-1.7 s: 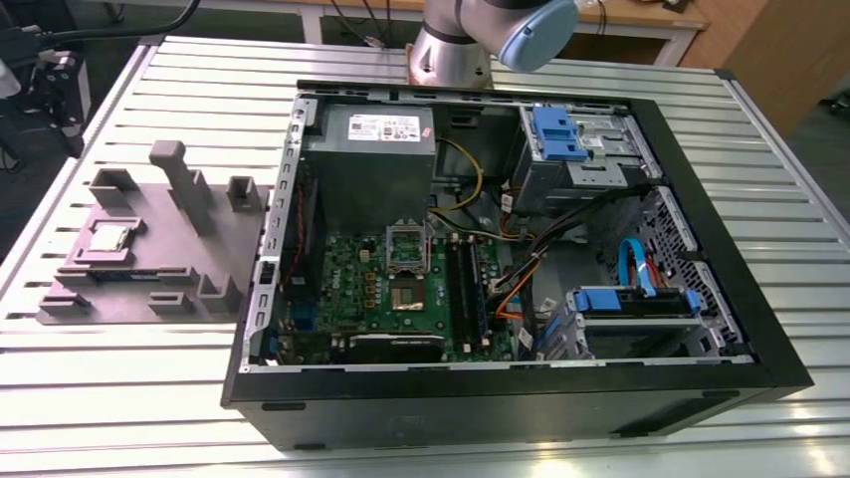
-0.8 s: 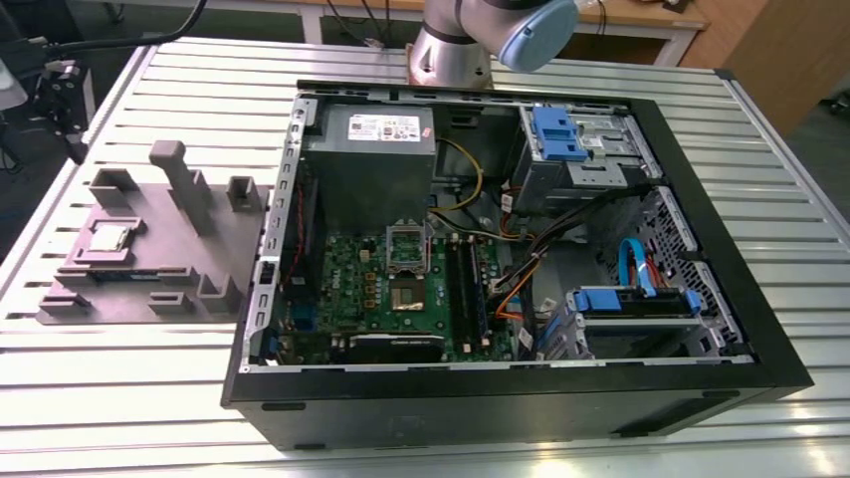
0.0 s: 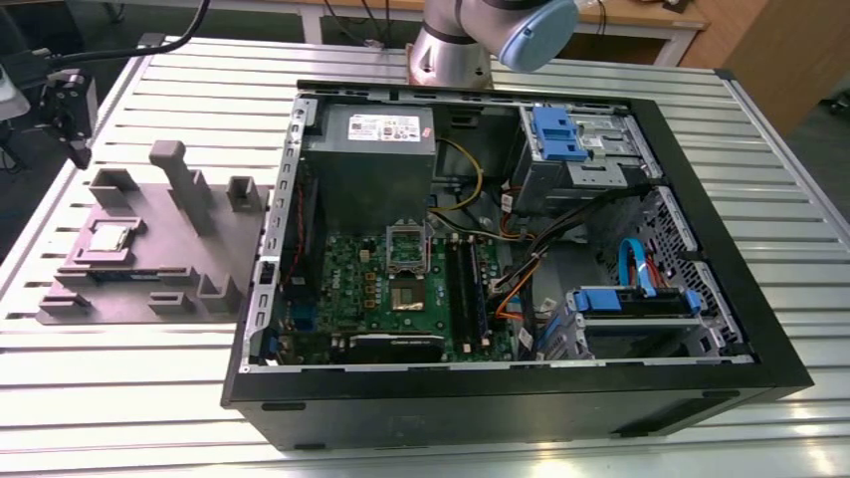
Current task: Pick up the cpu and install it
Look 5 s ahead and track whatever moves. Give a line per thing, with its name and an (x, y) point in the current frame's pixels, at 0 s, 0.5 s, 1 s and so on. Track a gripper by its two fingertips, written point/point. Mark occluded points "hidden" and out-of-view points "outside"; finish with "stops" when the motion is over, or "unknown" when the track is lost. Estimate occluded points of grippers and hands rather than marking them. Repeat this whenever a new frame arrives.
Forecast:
gripper: (94, 175)/(46, 178) (95, 177)/(48, 179) (96, 178)/(49, 180) (96, 178)/(49, 181) (98, 181)/(51, 184) (101, 188)/(55, 191) (103, 192)/(57, 195) stops

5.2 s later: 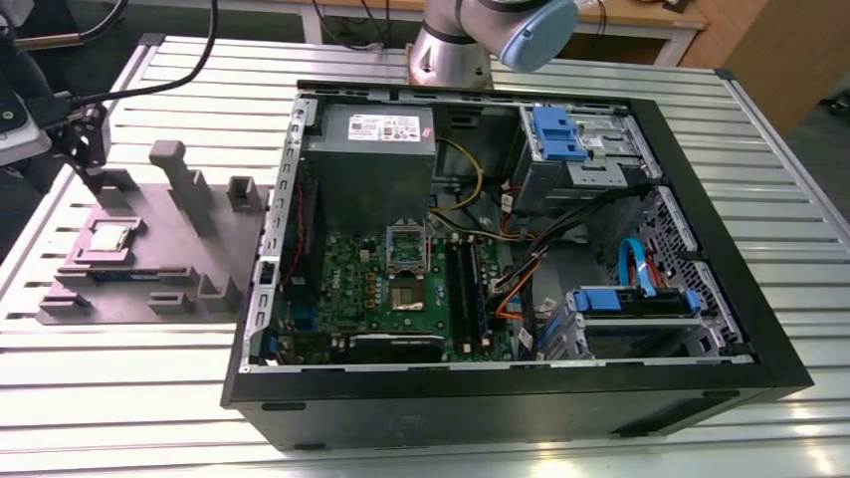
gripper: (107, 199)/(63, 201) (109, 201)/(65, 204) (112, 205)/(68, 206) (115, 210)/(73, 212) (119, 216)/(77, 217) (122, 221)/(81, 222) (124, 225)/(84, 227) (128, 230)/(88, 231) (130, 235)/(91, 235) (133, 239)/(95, 239) (135, 242)/(98, 242)

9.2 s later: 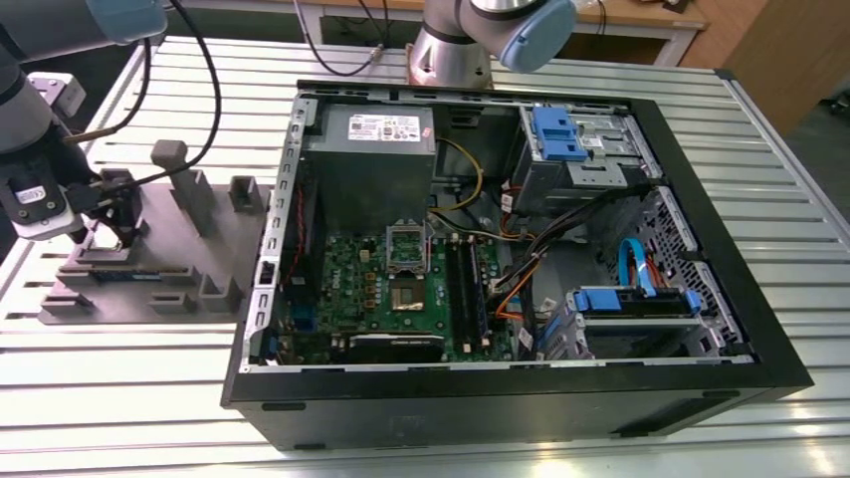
silver square CPU chip: (109, 236) (108, 236) (107, 235) (107, 234) (106, 233) (101, 228) (98, 226) (97, 225) (94, 223) (92, 221) (89, 218)
gripper: (139, 248)/(96, 248) (139, 248)/(97, 248) (135, 249)/(103, 249) (135, 249)/(103, 248) (132, 245)/(99, 245) (128, 241)/(95, 241) (126, 239)/(92, 239) (125, 239)/(92, 239) (123, 237)/(90, 236) stops

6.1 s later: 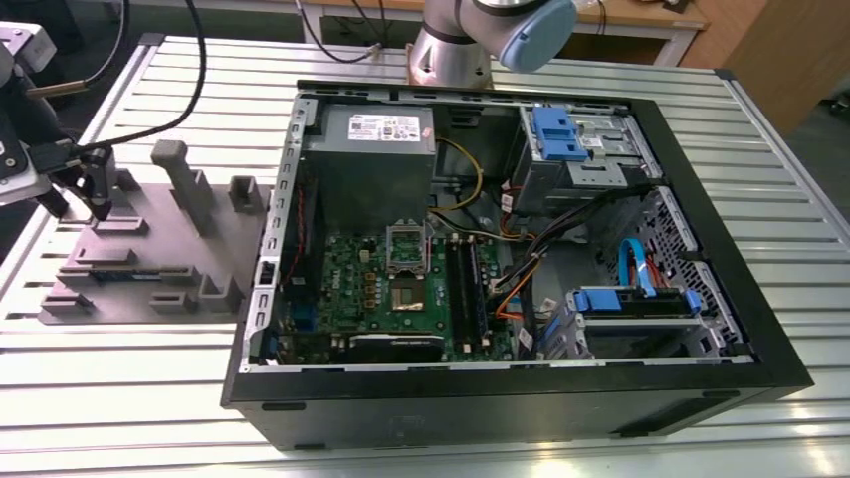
silver square CPU chip: (81, 210) (77, 206) (73, 202) (71, 200) (70, 199) stops
gripper: (112, 224)/(78, 223) (109, 219)/(73, 219) (105, 215)/(69, 215) (104, 214)/(68, 214) stops

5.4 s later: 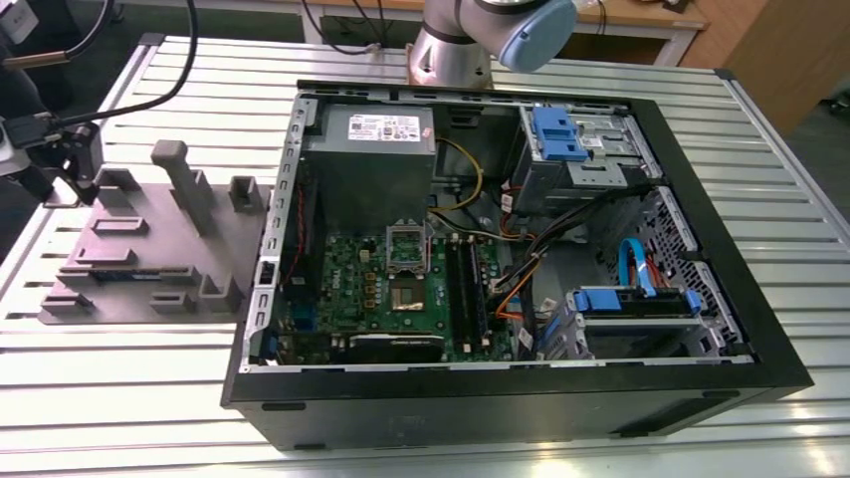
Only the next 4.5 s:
silver square CPU chip: (65, 194) (65, 193) (64, 193) (55, 183) (50, 177) (50, 177) (48, 174) (44, 170) stops
gripper: (100, 209)/(63, 208) (99, 208)/(62, 207) (99, 207)/(62, 207) (94, 202)/(56, 201) (86, 192)/(47, 192) (86, 192)/(47, 191) (85, 192)/(47, 191) (80, 185)/(41, 184) stops

